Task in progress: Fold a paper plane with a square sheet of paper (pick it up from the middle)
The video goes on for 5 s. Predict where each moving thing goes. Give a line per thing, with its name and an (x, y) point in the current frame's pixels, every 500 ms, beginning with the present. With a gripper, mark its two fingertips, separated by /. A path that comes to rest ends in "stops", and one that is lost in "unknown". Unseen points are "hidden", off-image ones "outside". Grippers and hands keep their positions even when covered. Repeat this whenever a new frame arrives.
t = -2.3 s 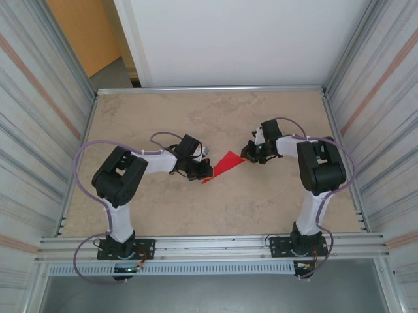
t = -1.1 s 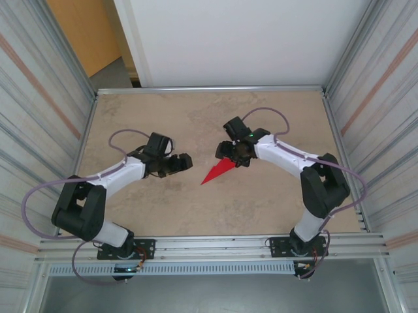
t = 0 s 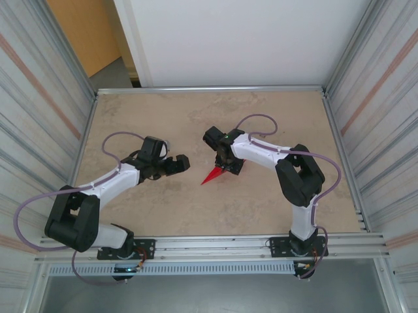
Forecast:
red paper plane: (226, 165) (225, 164) (218, 159) (211, 158) (217, 167) (218, 166) (219, 166) (219, 166) (219, 166) (220, 166) (213, 163)
robot's left gripper: (169, 170)/(187, 164) (168, 170)/(187, 165) (163, 169)/(182, 163) (166, 164)/(182, 156) (194, 171)/(204, 167) (213, 170)/(221, 167) (217, 174)/(225, 172) (217, 176)/(228, 174) (218, 176)/(224, 174) (219, 176)/(222, 176) (207, 171)/(209, 171)
robot's right gripper: (225, 165)/(234, 169) (228, 166)/(232, 168) (228, 155)/(229, 156) (217, 153)/(217, 153) (225, 159)/(225, 159) (226, 160)/(226, 160) (226, 160)/(226, 160) (226, 160)/(226, 160) (226, 160)/(227, 160) (226, 160)/(227, 160) (234, 149)/(242, 154)

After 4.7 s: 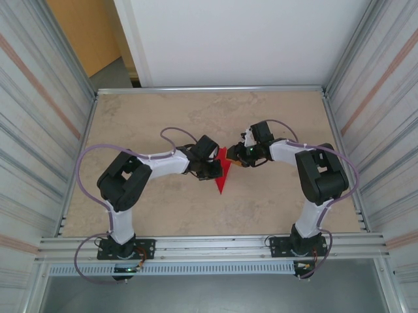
red paper plane: (220, 166) (207, 160) (200, 157) (200, 158) (201, 154) (202, 152) (203, 150) (203, 145) (204, 140) (202, 137) (201, 137)
robot's left gripper: (219, 176)/(221, 175) (198, 165)/(199, 164) (195, 167)/(199, 167) (194, 167)/(201, 168) (195, 163)/(204, 163) (198, 161)/(203, 161) (197, 161)/(201, 161) (196, 160)/(204, 160) (196, 150)/(205, 149) (196, 146)/(206, 146) (184, 133)/(199, 132)
robot's right gripper: (226, 157)/(231, 160) (237, 149)/(245, 153) (239, 150)/(247, 154) (239, 150)/(247, 154) (239, 151)/(249, 155) (240, 150)/(249, 154) (240, 150)/(249, 154) (240, 150)/(249, 154) (240, 150)/(249, 154) (240, 149)/(250, 154) (246, 141)/(261, 147)

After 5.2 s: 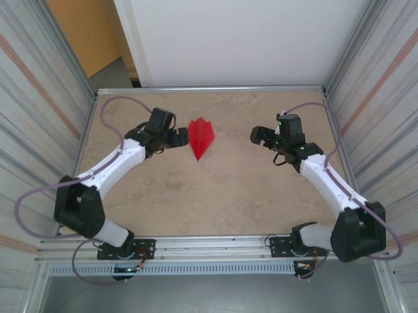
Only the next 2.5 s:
robot's left gripper: (164, 139)/(184, 136) (122, 149)/(145, 143) (117, 151)/(140, 148) (128, 148)/(149, 149) stops
robot's right gripper: (256, 133)/(277, 139) (300, 139)/(321, 151) (301, 148)/(322, 158) (285, 145)/(307, 150) stops

